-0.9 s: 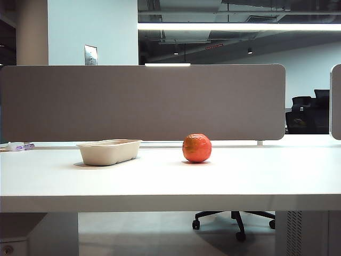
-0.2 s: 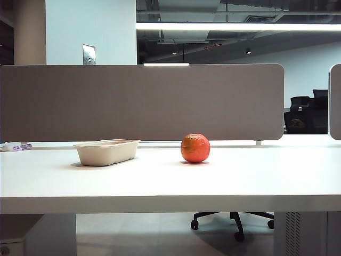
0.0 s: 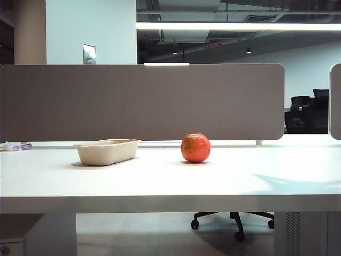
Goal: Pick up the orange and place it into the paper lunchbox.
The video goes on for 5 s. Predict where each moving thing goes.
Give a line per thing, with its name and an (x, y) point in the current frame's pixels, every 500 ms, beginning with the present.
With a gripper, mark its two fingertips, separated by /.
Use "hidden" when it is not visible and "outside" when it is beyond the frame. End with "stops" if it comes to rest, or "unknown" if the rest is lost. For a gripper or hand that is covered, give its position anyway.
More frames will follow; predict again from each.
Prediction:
orange: (196, 148) (196, 148) (196, 148) (196, 148) (196, 148) (196, 147) (193, 138) (161, 114) (124, 118) (111, 140) (110, 147)
robot's left gripper: outside outside outside outside outside outside outside (32, 5)/(32, 5) stops
robot's right gripper: outside (201, 61)/(224, 67) (184, 81)/(210, 86) (182, 106)/(205, 109) (180, 137)/(204, 139) (181, 145)/(205, 146) (184, 146)/(202, 146) (167, 115)/(184, 116) (103, 106)/(123, 107) (95, 128)/(121, 128) (113, 89)/(116, 89)

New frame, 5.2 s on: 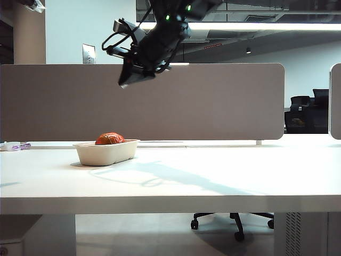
robot's left gripper: (32, 5)/(32, 5) (36, 3)/(36, 3) (39, 1)/(40, 1) (39, 5)/(39, 5) (19, 19)/(20, 19) (8, 25)/(9, 25) outside outside outside stops
robot's right gripper: (122, 85)/(122, 85) (154, 67)/(154, 67) outside outside (332, 9)/(332, 9) outside outside outside outside outside outside

